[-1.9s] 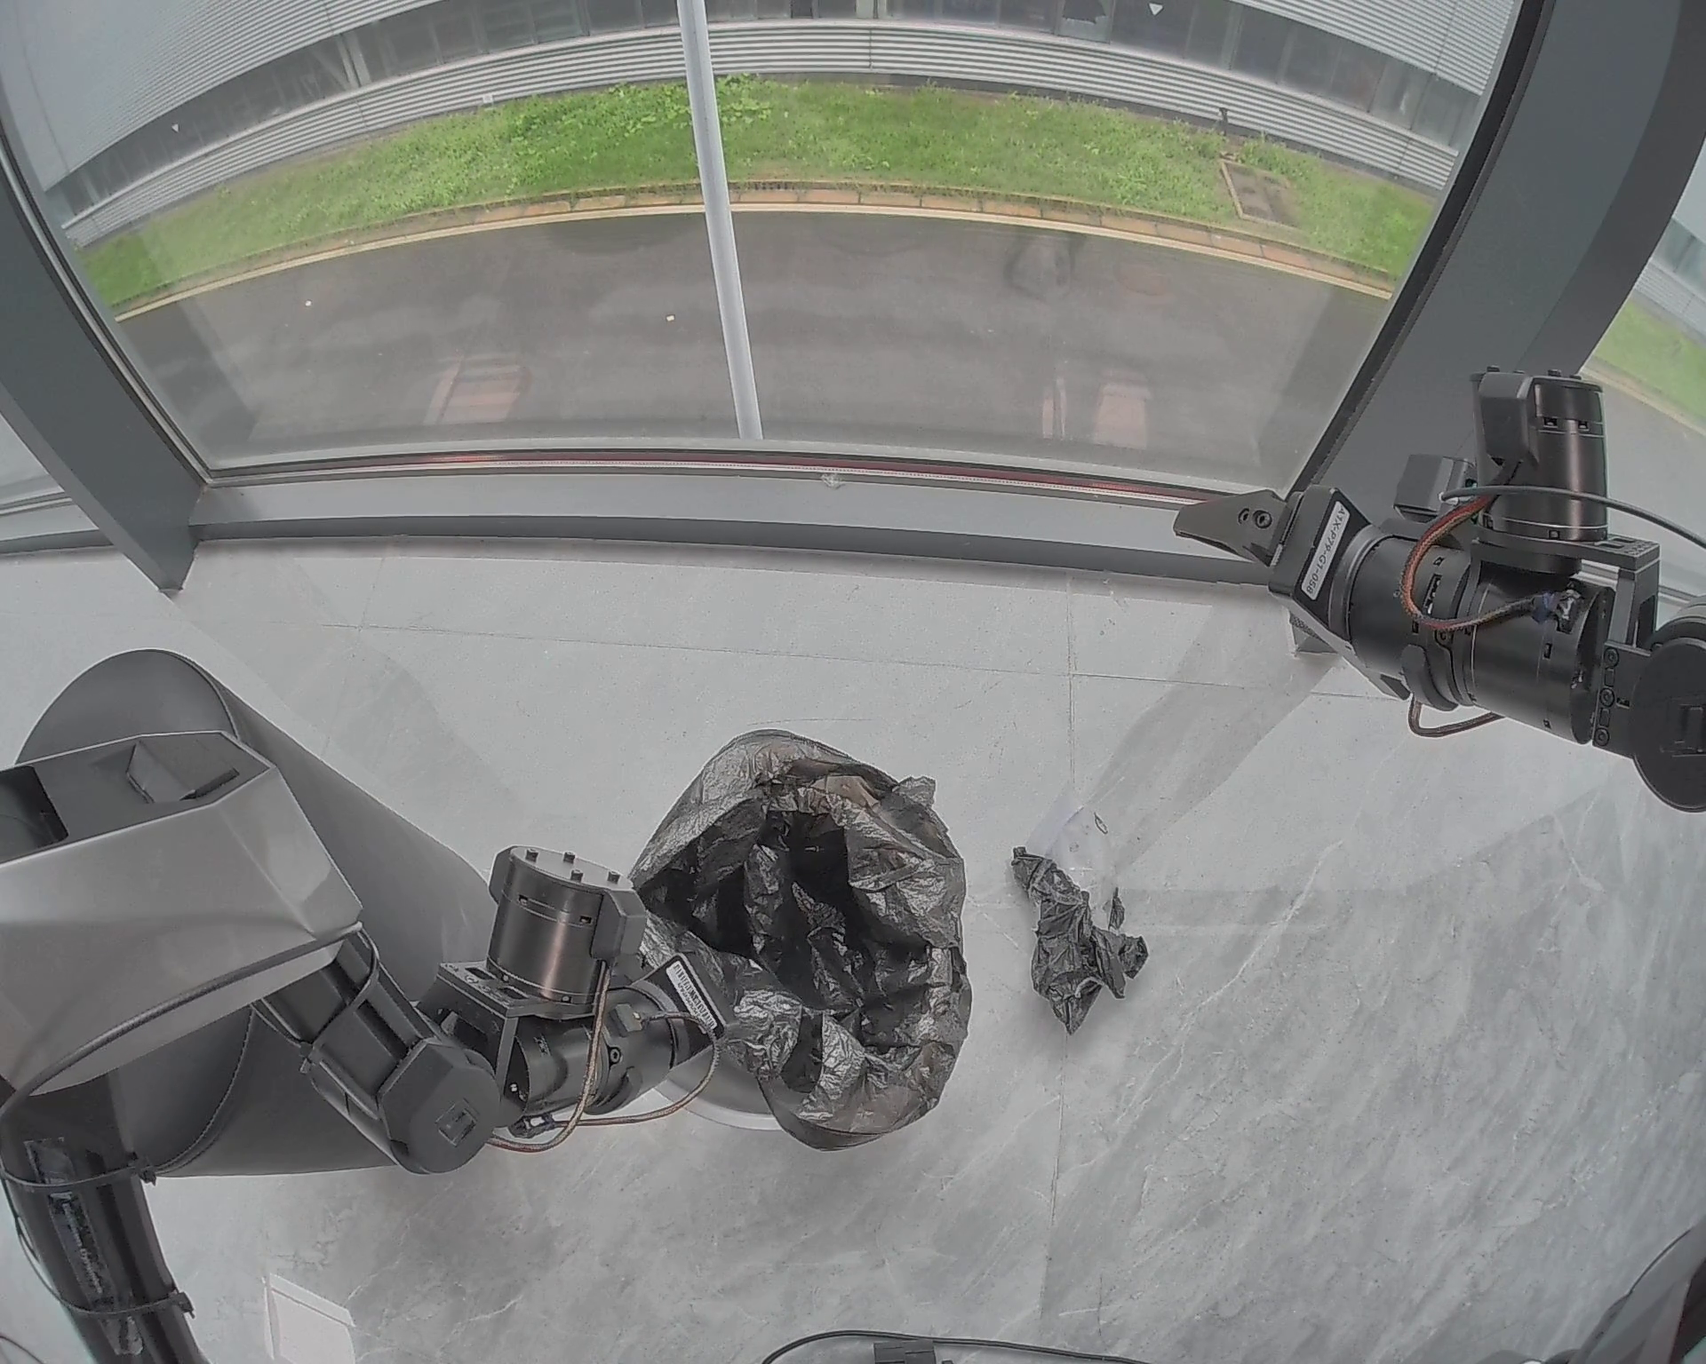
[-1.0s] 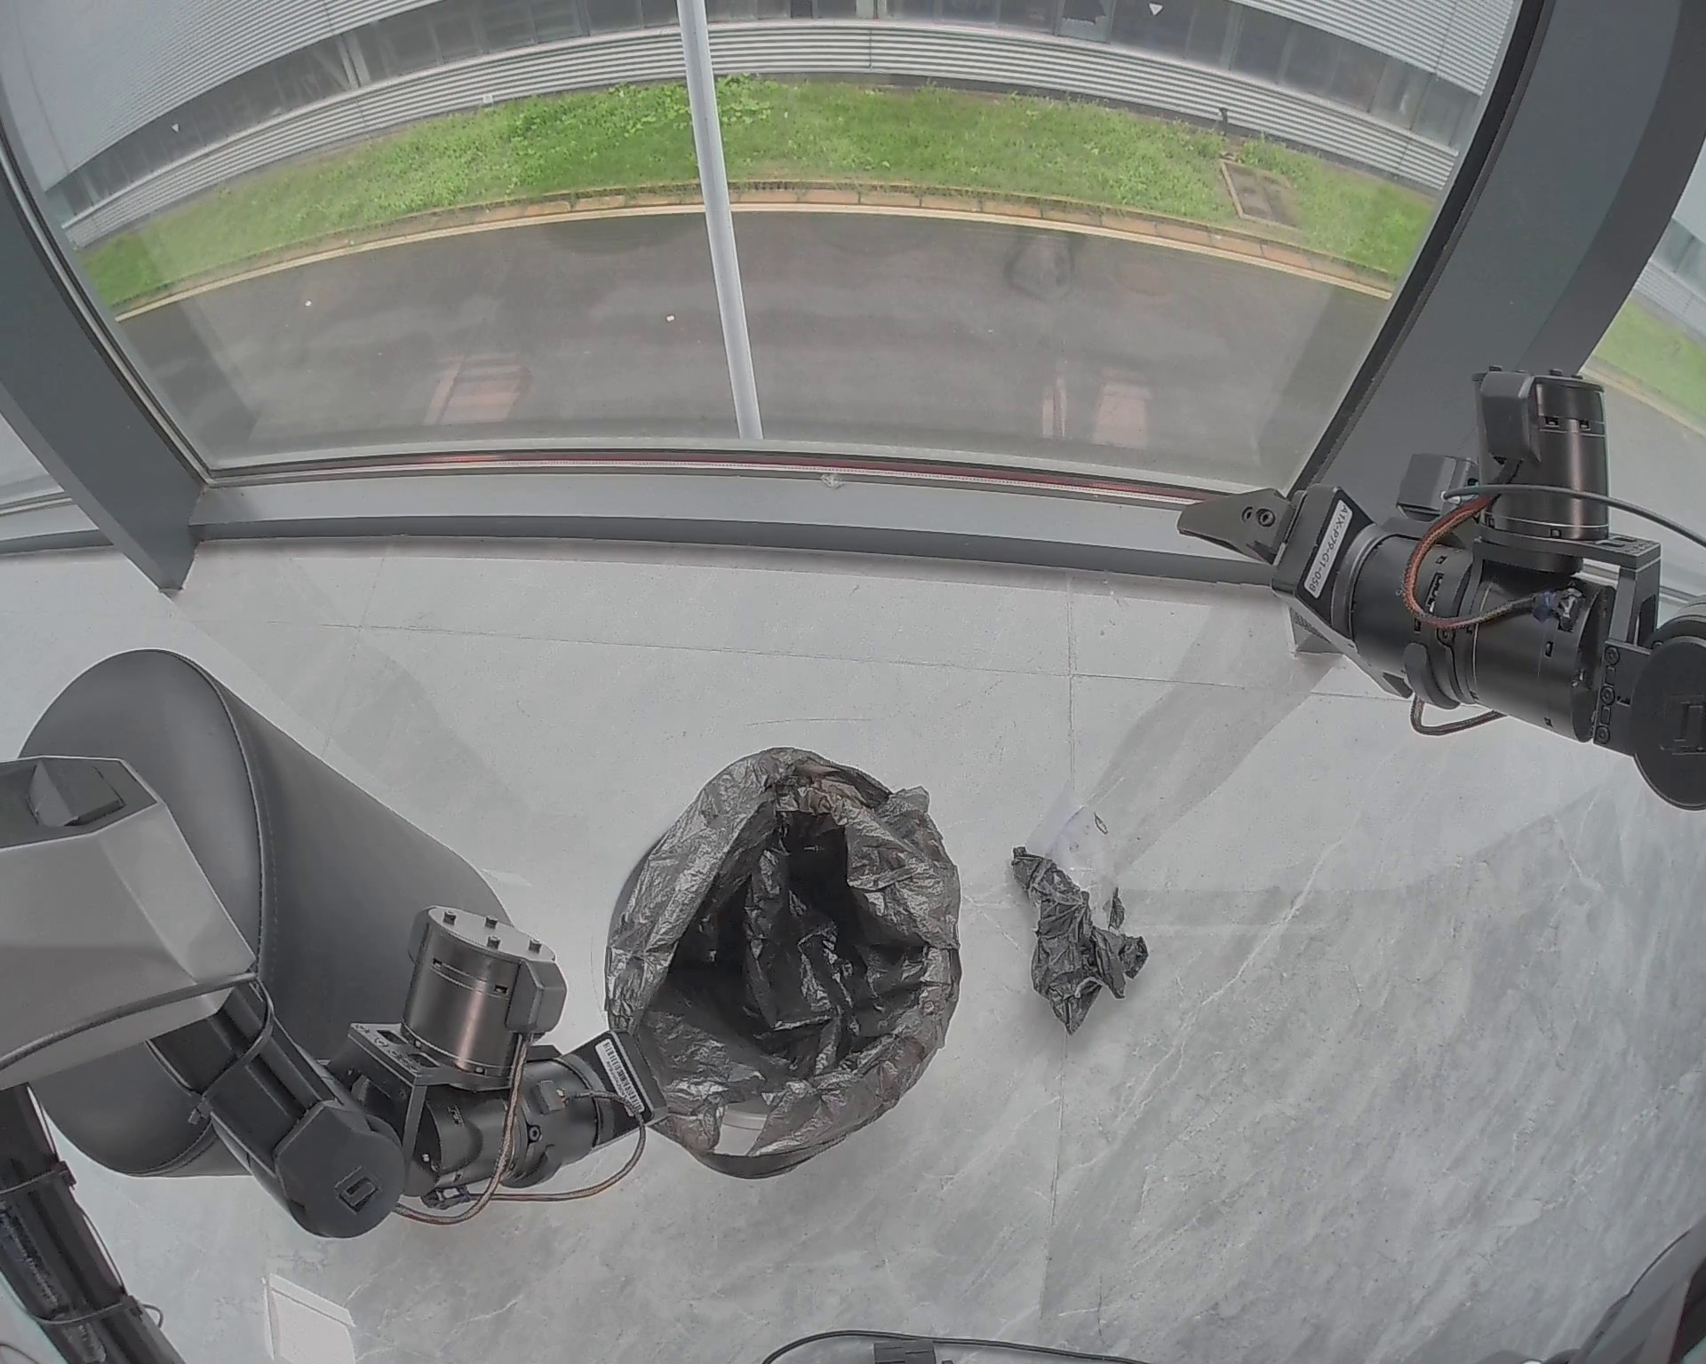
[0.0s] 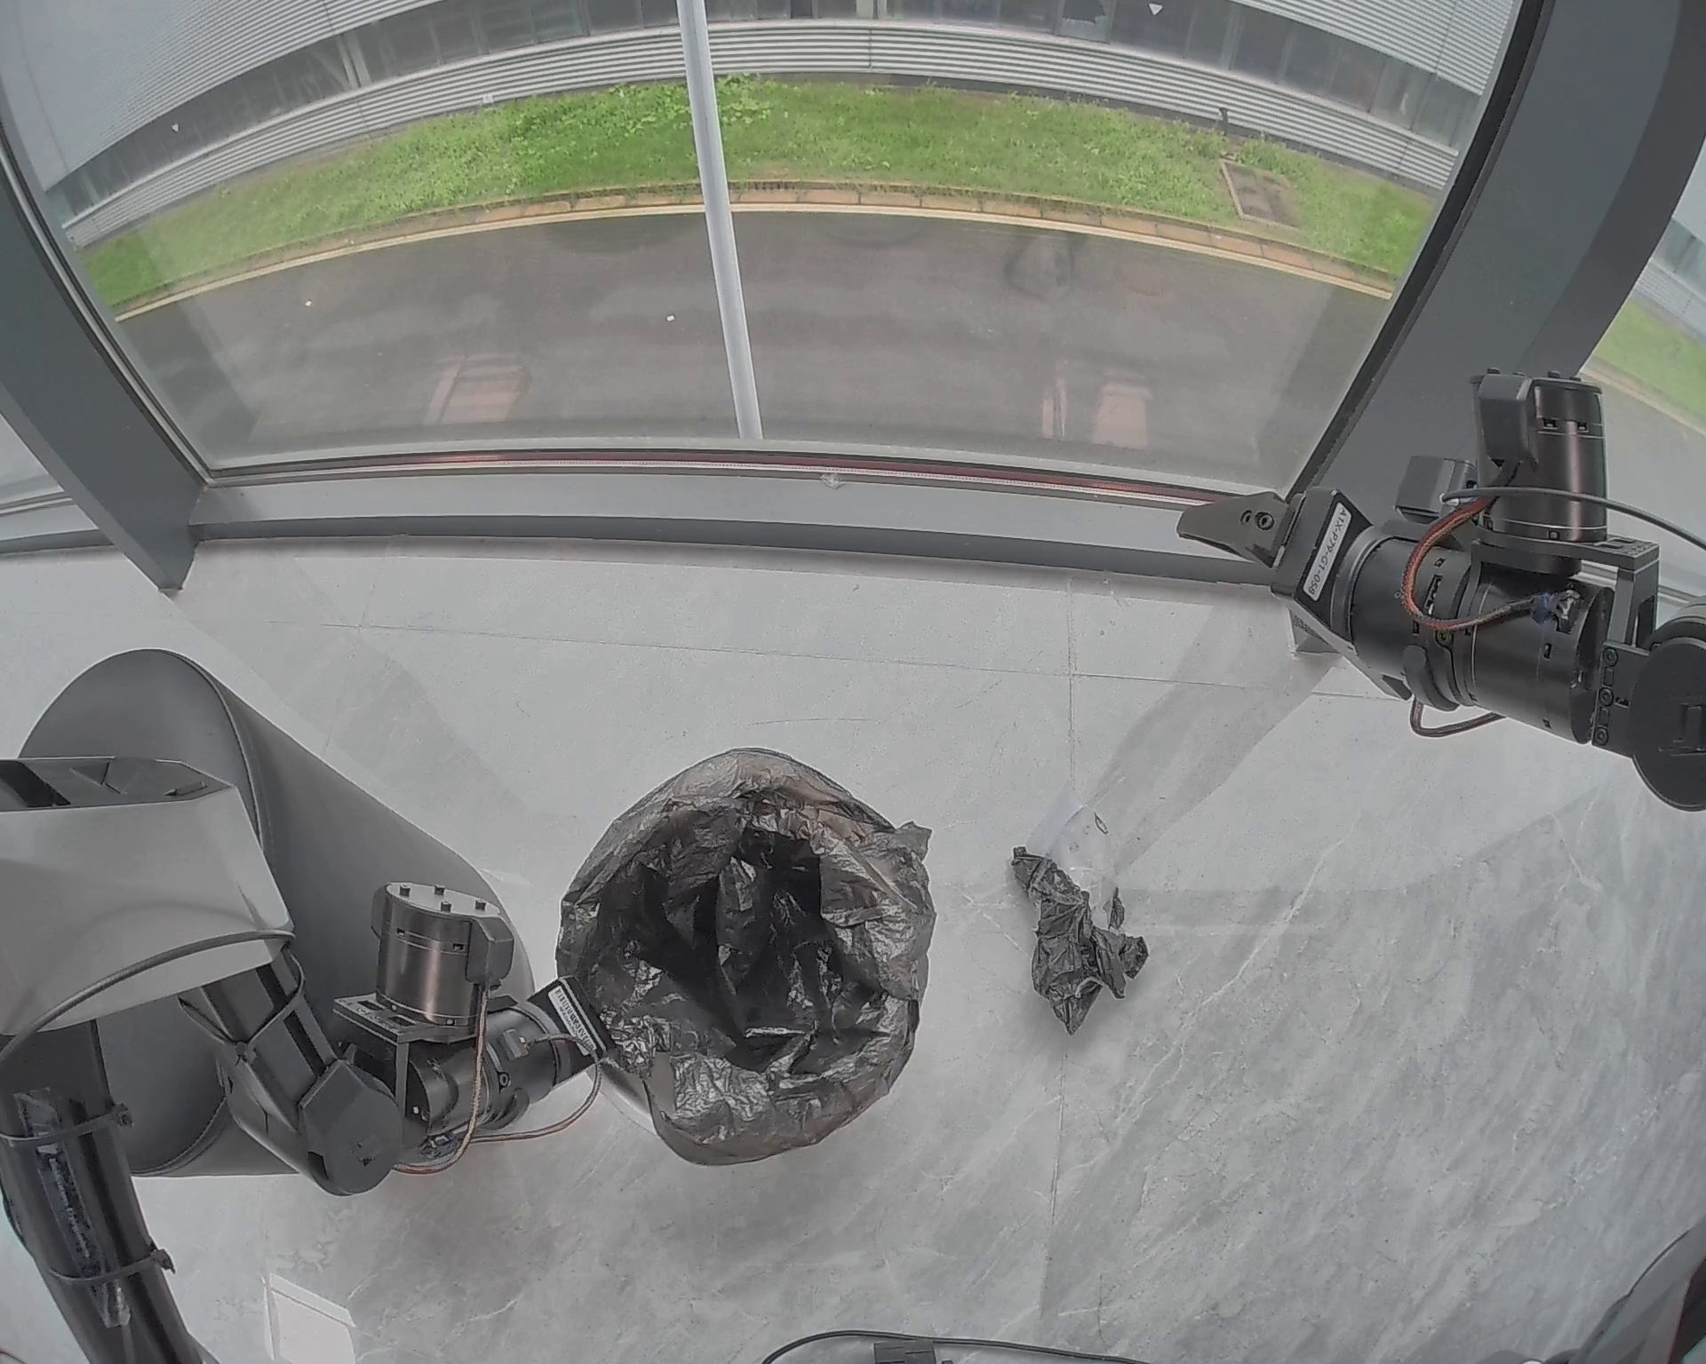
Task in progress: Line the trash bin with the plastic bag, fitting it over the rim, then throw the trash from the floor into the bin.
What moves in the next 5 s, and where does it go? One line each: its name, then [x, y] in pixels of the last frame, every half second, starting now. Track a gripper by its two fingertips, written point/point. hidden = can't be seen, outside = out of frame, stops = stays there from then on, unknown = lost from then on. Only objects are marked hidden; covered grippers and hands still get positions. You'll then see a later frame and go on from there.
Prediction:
black plastic bag: [746, 954] [792, 999] stops
round trash bin: [757, 962] [797, 996] stops
robot's left gripper: [602, 1038]/[606, 1036] [597, 1004]/[601, 1002] [608, 985]/[611, 983] [583, 1003]/[587, 1001] [599, 1016]/[603, 1014] [551, 1038]/[661, 994] [570, 951]/[681, 901] [583, 935]/[698, 900] [554, 901]/[664, 862] [535, 905]/[642, 867] [516, 908]/[620, 868]

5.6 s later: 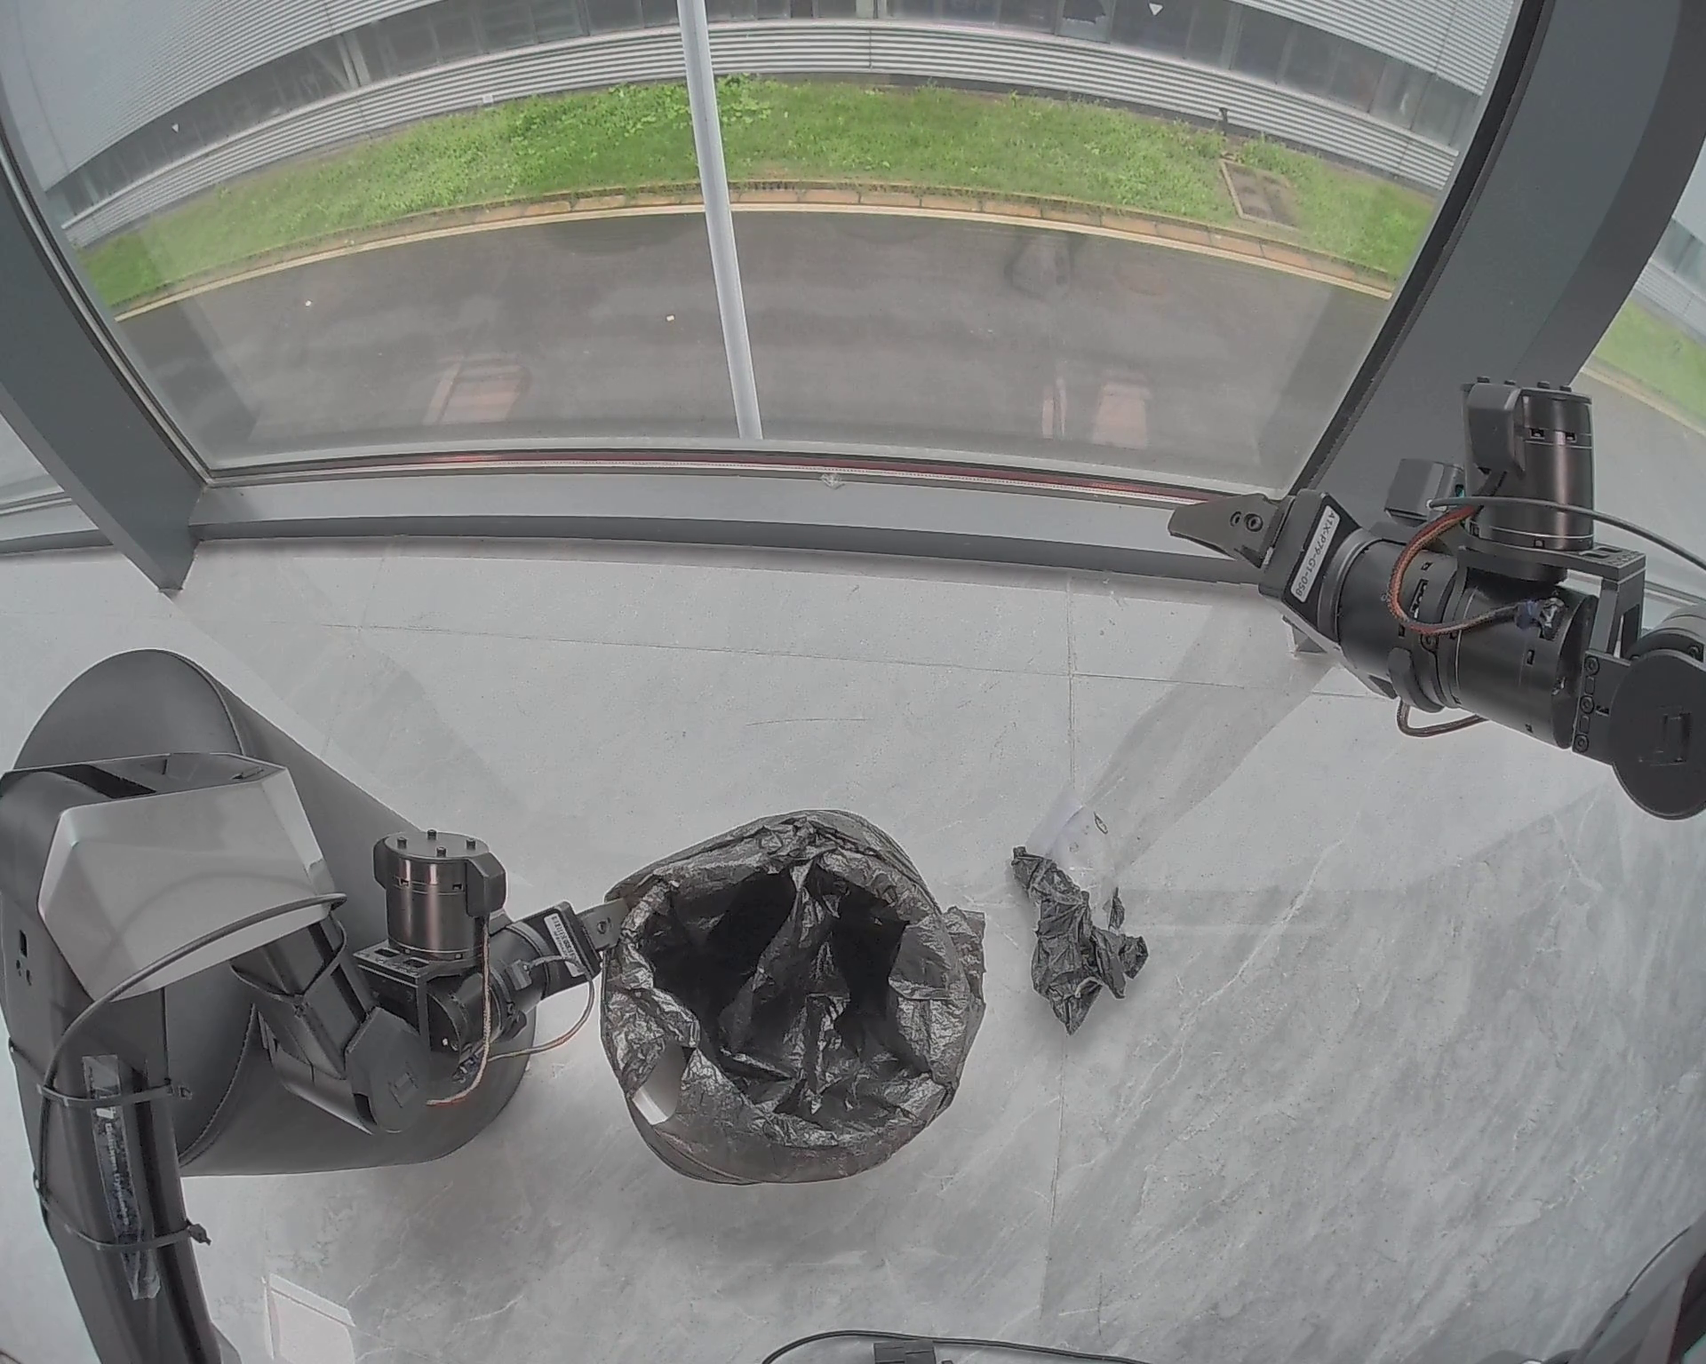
robot's left gripper: [522, 952]/[622, 913] [493, 956]/[591, 908] [478, 960]/[581, 908] [645, 1062]/[760, 1031] [701, 1083]/[825, 1070] [720, 1098]/[848, 1102] [724, 1082]/[852, 1082] [697, 1007]/[832, 998] [697, 1026]/[830, 1015] [668, 1080]/[795, 1067] [673, 1074]/[805, 1071]

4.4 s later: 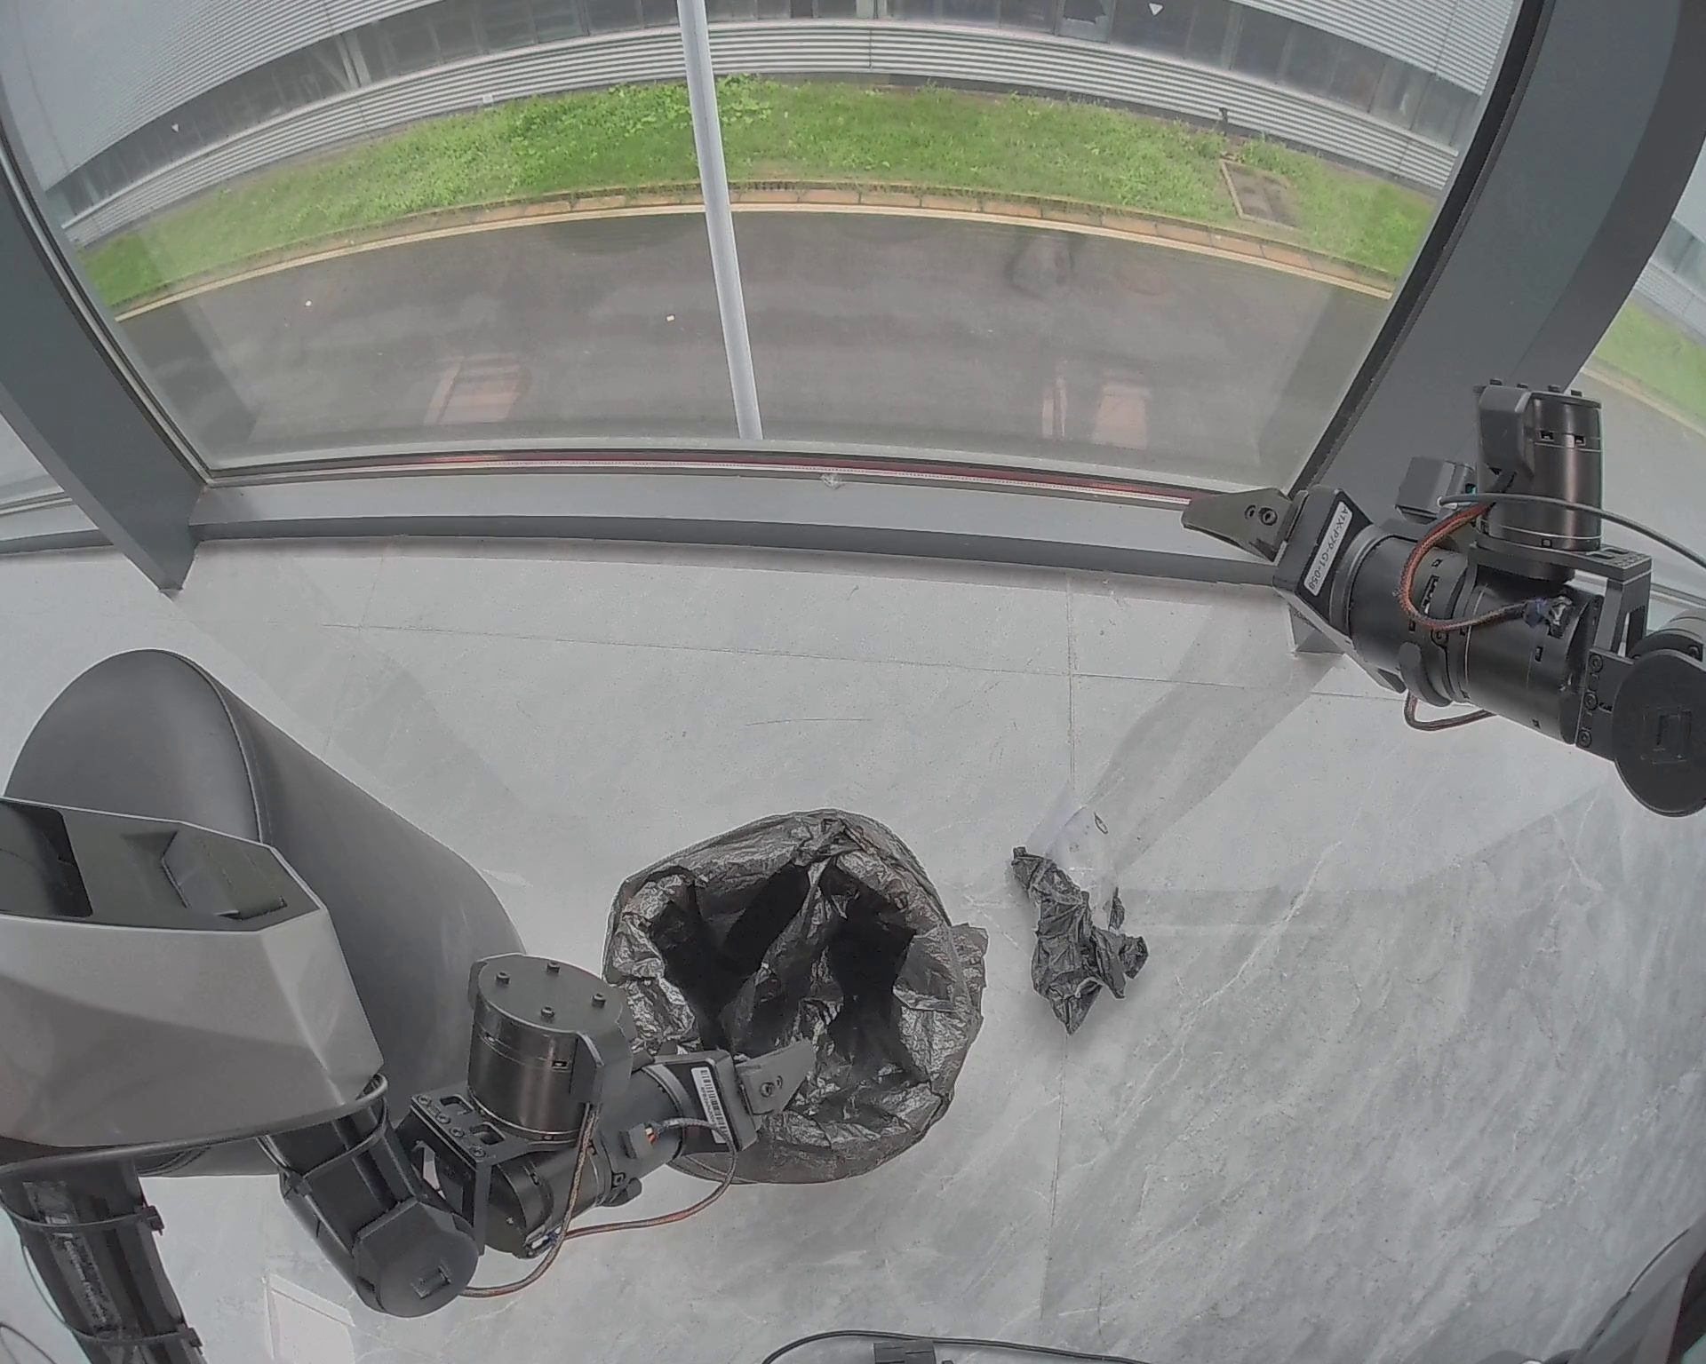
robot's left gripper: [678, 1070]/[806, 1056] [654, 1080]/[784, 1074] [762, 1025]/[890, 1018] [698, 1012]/[813, 998] [703, 1003]/[823, 990] [725, 878]/[845, 853] [719, 879]/[834, 854] [729, 913]/[840, 891] [715, 915]/[826, 891] [730, 954]/[852, 936] [614, 851]/[742, 828]
robot's right gripper: [1194, 519]/[1298, 607] [1194, 520]/[1298, 608] [1195, 520]/[1298, 608] [1193, 522]/[1296, 610] [1193, 522]/[1296, 610] [1192, 525]/[1295, 613] [1192, 530]/[1295, 616] [1190, 534]/[1293, 619] [1189, 536]/[1292, 621] [1183, 548]/[1286, 631] [1132, 625]/[1243, 691]

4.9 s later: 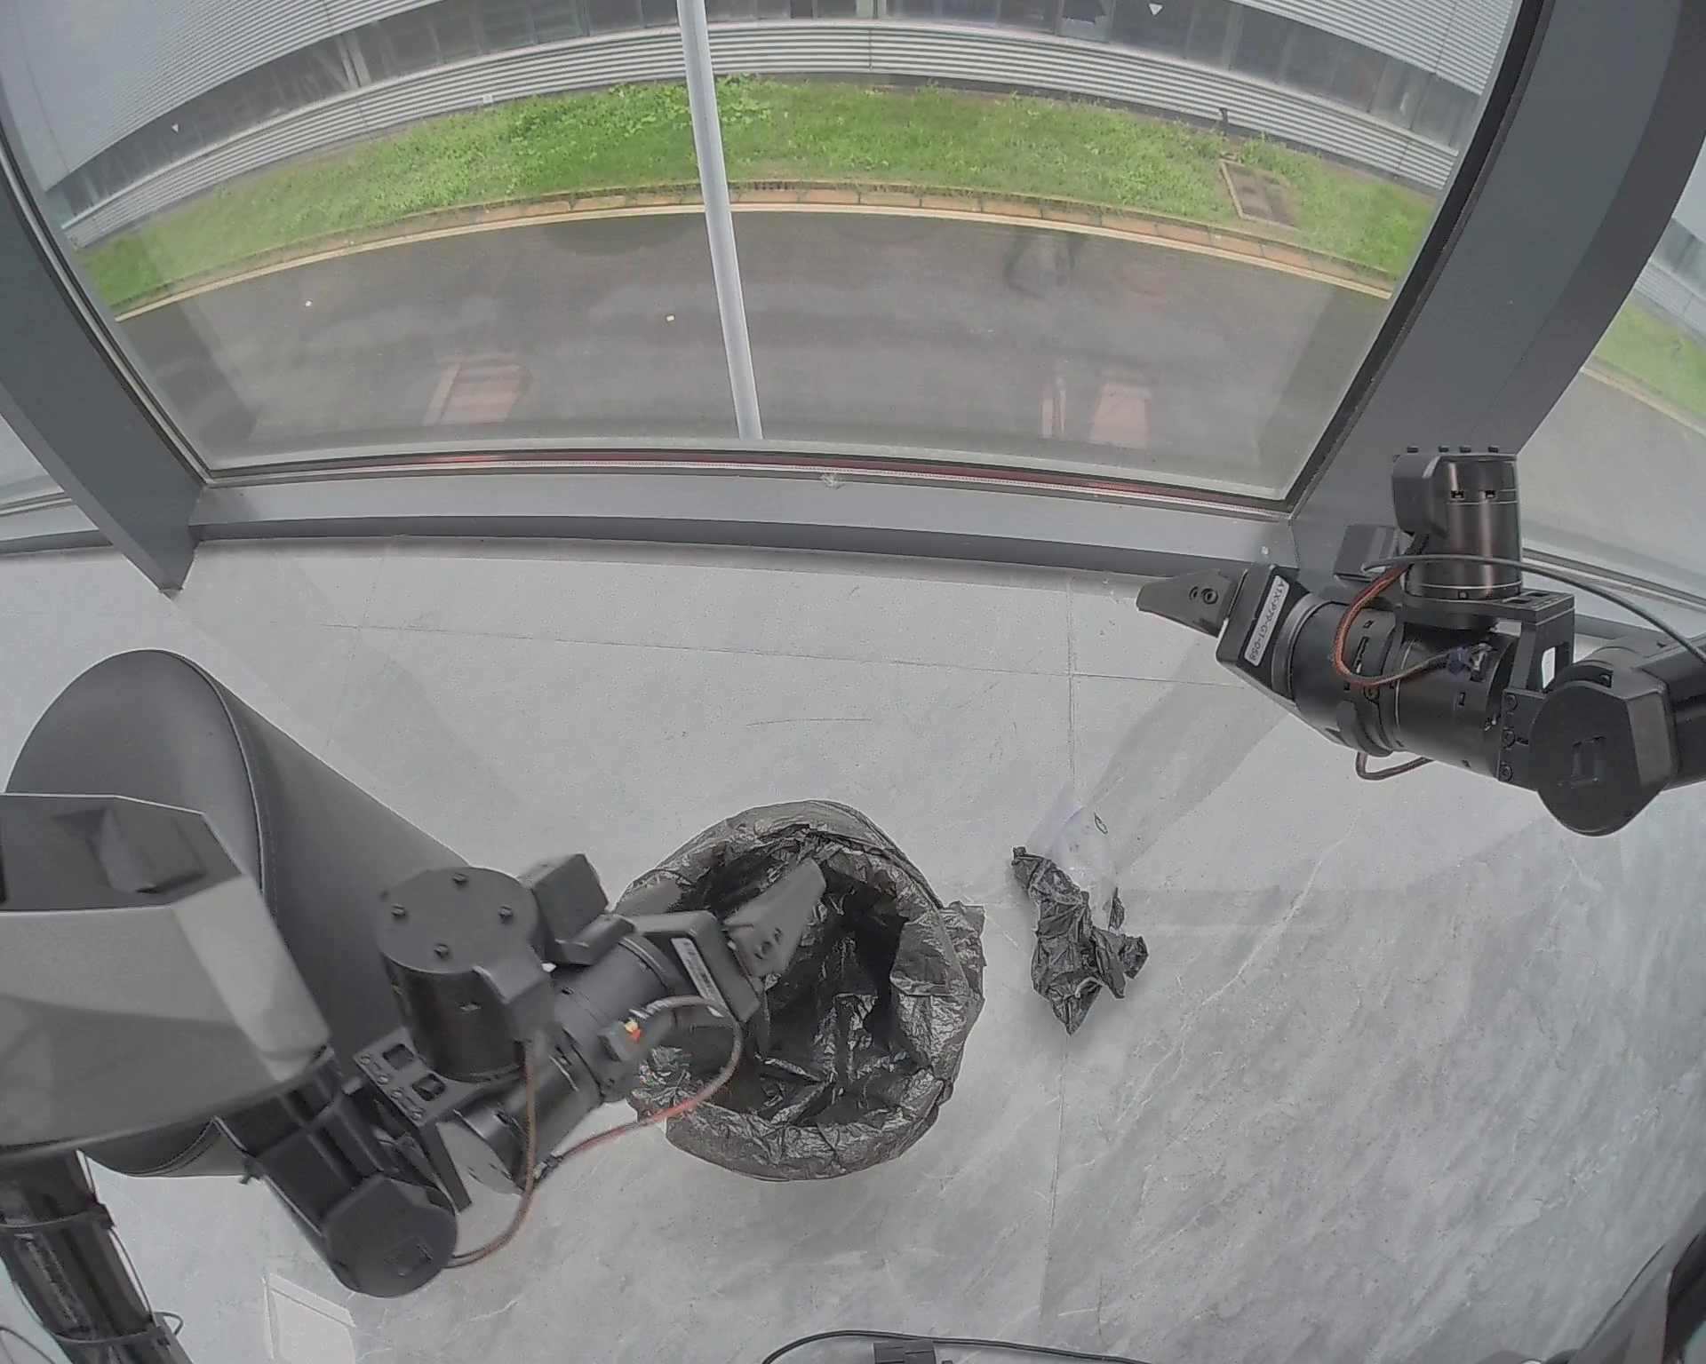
robot's left gripper: [677, 894]/[810, 878] [337, 759]/[443, 702] [234, 678]/[326, 607] [214, 663]/[295, 582] [169, 606]/[247, 514] [82, 530]/[140, 418] [75, 528]/[131, 415] [80, 534]/[136, 423] stops
robot's right gripper: [1147, 604]/[1255, 676] [1077, 689]/[1204, 715] [991, 754]/[1121, 749] [994, 832]/[1115, 823] [1022, 829]/[1141, 822] [1035, 877]/[1148, 863] [1053, 1015]/[1156, 984] [1091, 1077]/[1191, 1040] [1045, 998]/[1148, 965] [1022, 975]/[1122, 932] [1069, 962]/[1079, 957]

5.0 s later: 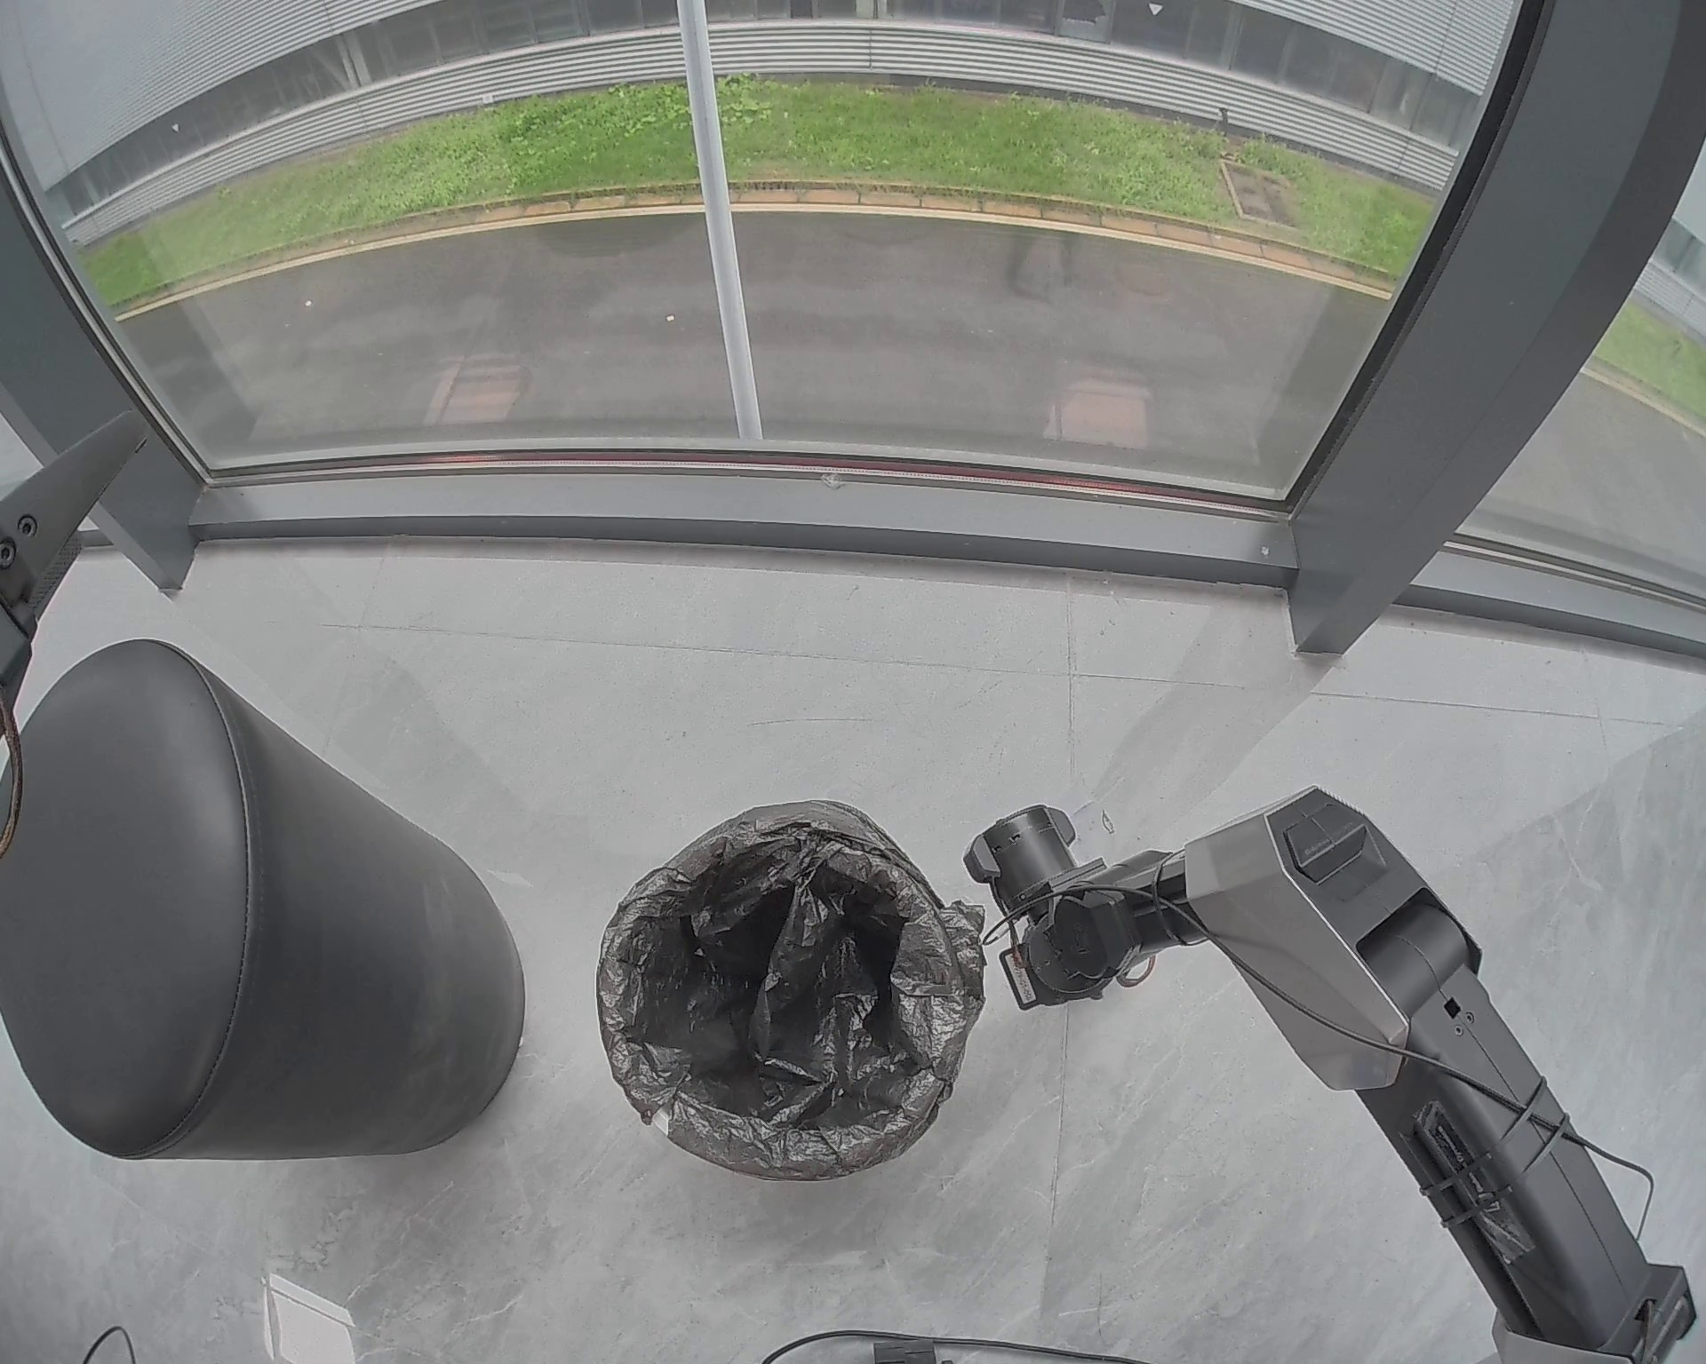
crumpled black and white trash: [1061, 911] hidden hidden [789, 613] hidden [862, 1057] [830, 1042] [813, 1031] stops
robot's left gripper: [81, 541]/[137, 430] [79, 537]/[134, 425] [70, 529]/[123, 415] [60, 519]/[108, 403] [48, 514]/[90, 397] [43, 512]/[83, 395] [49, 520]/[89, 407] [53, 526]/[94, 415] [55, 531]/[97, 421] [63, 539]/[107, 431] [80, 554]/[122, 455]
robot's right gripper: [1069, 962]/[1079, 957] [1070, 932]/[1074, 930] [962, 752]/[967, 748] [904, 744]/[910, 737] [934, 1043]/[942, 1037] [844, 1061]/[851, 1057] [791, 1034]/[797, 1031] [708, 1041]/[854, 976] [685, 1060]/[820, 1002] [669, 1063]/[778, 991] [686, 1037]/[784, 954]

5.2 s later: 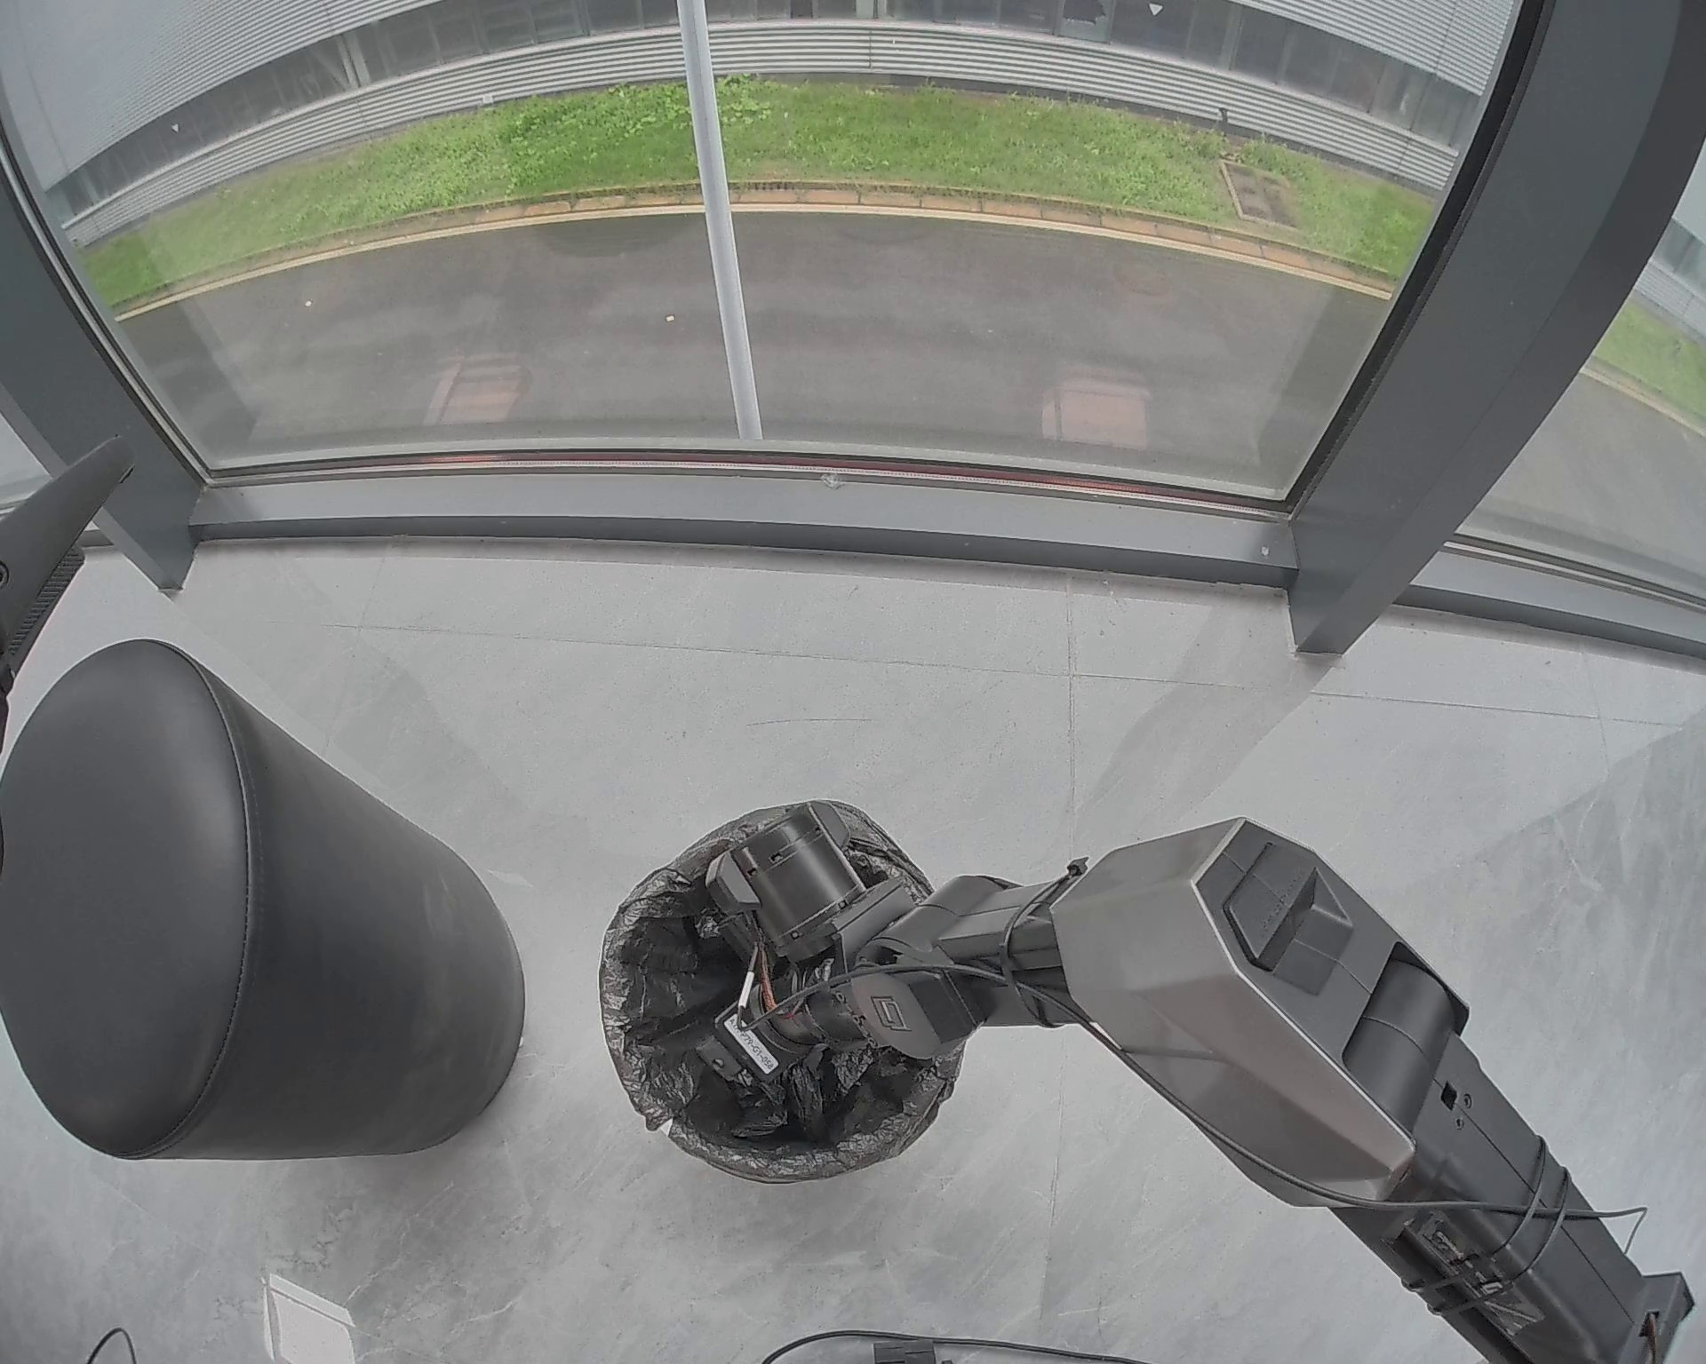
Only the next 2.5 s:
robot's left gripper: [80, 554]/[122, 456] [80, 553]/[122, 454] [76, 552]/[118, 453] [123, 593]/[150, 555] [134, 639]/[172, 634] [24, 731]/[54, 735]
robot's right gripper: [710, 1047]/[805, 966] [728, 1044]/[822, 966] [695, 1002]/[799, 912] [1061, 988]/[1153, 855] [1555, 822]/[1652, 764] outside

